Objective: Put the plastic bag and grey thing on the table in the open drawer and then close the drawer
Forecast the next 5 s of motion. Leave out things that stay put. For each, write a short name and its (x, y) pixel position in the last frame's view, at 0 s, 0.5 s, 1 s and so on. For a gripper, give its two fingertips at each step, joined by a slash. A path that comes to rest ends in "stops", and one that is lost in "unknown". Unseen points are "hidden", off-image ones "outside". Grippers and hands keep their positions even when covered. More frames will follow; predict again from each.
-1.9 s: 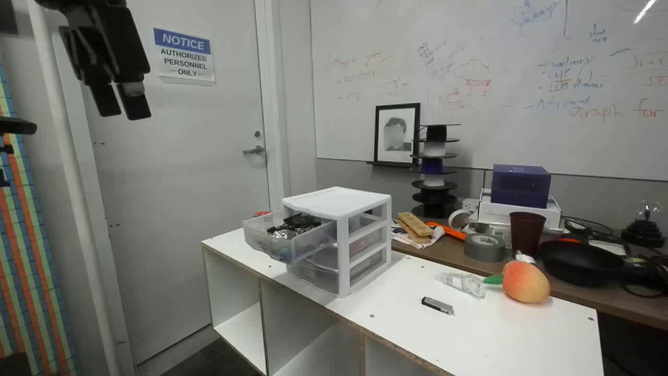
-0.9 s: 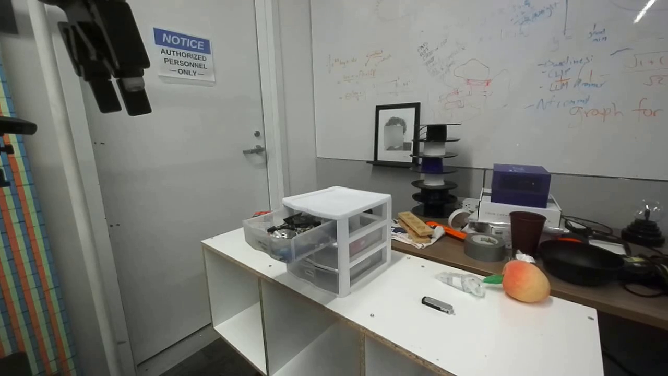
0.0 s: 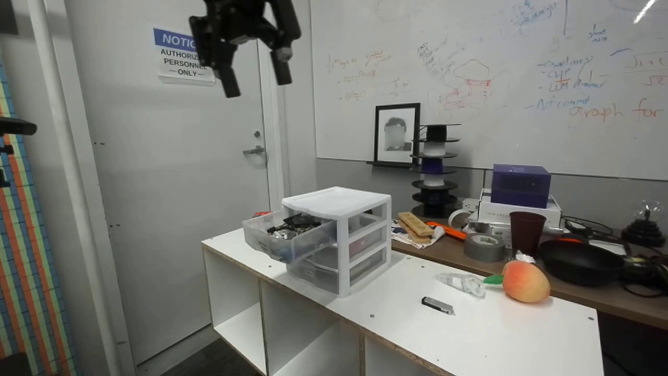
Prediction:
gripper: (288, 83)/(239, 96) (403, 116)/(342, 126) (423, 136)/(360, 140) (421, 112)/(358, 117) (421, 139)/(359, 142) (477, 190)/(414, 195) (480, 238)/(437, 247) (478, 254)/(453, 268) (476, 259)/(457, 278) (455, 284)/(429, 306) (452, 268)/(429, 296)

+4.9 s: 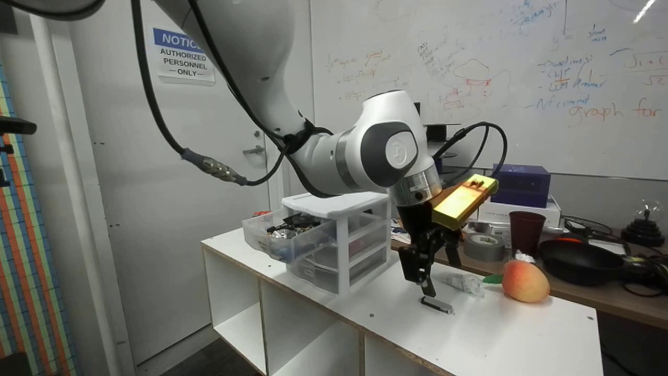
clear plastic bag: (461, 283) (461, 283) (461, 283) (461, 283) (461, 283) (461, 282) (462, 282) (462, 282) (462, 282) (462, 276) (459, 253)
gripper: (454, 268)/(431, 295) (442, 275)/(420, 305) (459, 274)/(441, 308) (455, 278)/(435, 310) (465, 279)/(447, 311) (463, 275)/(445, 307) (462, 272)/(446, 303) (466, 275)/(451, 306) (477, 281)/(467, 305) (481, 284)/(479, 291) (479, 262)/(478, 264)

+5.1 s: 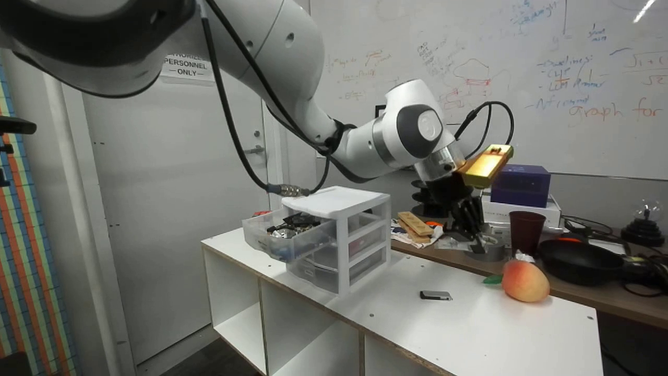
clear plastic bag: (457, 244) (434, 185) (362, 147) (312, 188) (289, 213) (286, 223) stops
gripper: (482, 251)/(481, 253) (463, 192)/(460, 193) (382, 156)/(379, 156) (327, 199)/(324, 200) (304, 227)/(301, 228) (308, 221)/(293, 226) (349, 174)/(312, 185) (426, 161)/(376, 176) (462, 228)/(403, 231) (463, 242)/(404, 239) (455, 254)/(399, 245)

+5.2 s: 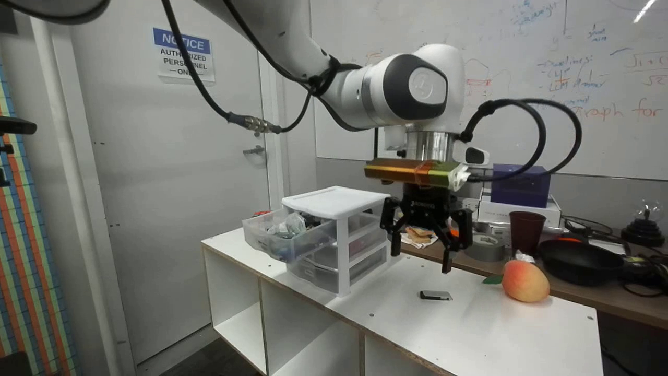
small grey and black tool: (435, 296) (435, 296) (435, 296) (435, 296) (435, 295) (431, 287) (419, 259) (395, 217) (375, 194) (340, 197) (300, 214)
gripper: (446, 272)/(398, 258) (441, 307)/(408, 282) (453, 293)/(432, 268) (448, 312)/(434, 286) (439, 303)/(432, 289) (436, 300)/(434, 295) (427, 275)/(423, 270) (399, 221)/(394, 219) (391, 190)/(386, 189) (339, 194)/(333, 193) (305, 220)/(298, 218)

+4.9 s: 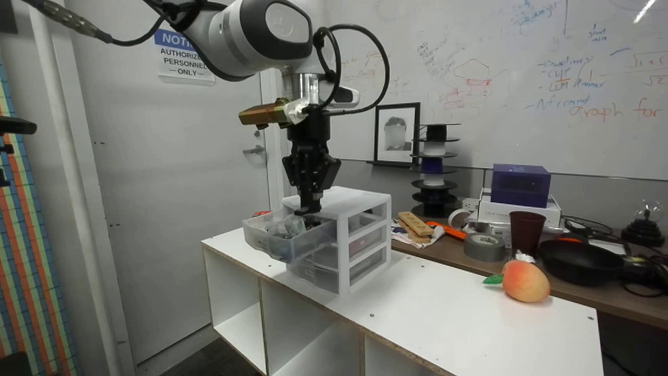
small grey and black tool: (307, 211) (283, 222) (295, 226) (297, 229) (296, 227) (296, 227) (296, 227) (296, 227) (297, 227) (298, 227) (306, 225)
translucent plastic drawer: (293, 233) (293, 233) (293, 233) (293, 233) (293, 233) (293, 233) (293, 233) (293, 233) (294, 233) (295, 233) (309, 229)
gripper: (314, 213)/(308, 212) (288, 225)/(281, 223) (302, 230)/(295, 229) (304, 233)/(297, 231) (309, 230)/(284, 224) (313, 206)/(277, 201) (291, 216)/(257, 209) (264, 238)/(231, 236) (250, 244)/(218, 242) (259, 250)/(239, 248) (267, 256)/(265, 256)

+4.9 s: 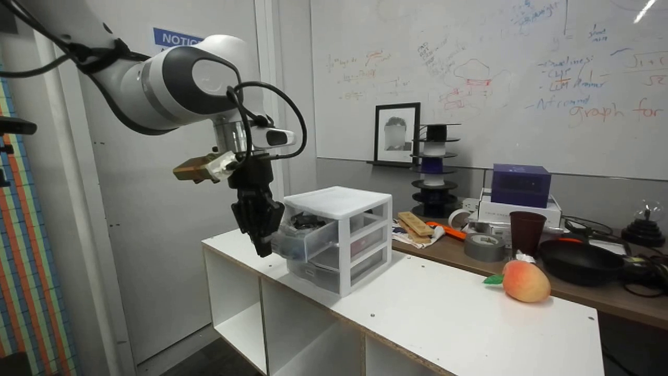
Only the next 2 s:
clear plastic bag: (294, 225) (314, 220) hidden hidden hidden
translucent plastic drawer: (307, 230) (324, 222) (335, 218) stops
gripper: (267, 256)/(264, 255) (288, 247)/(286, 246) (307, 237)/(305, 236) (305, 238)/(303, 237) (295, 192)/(293, 191)

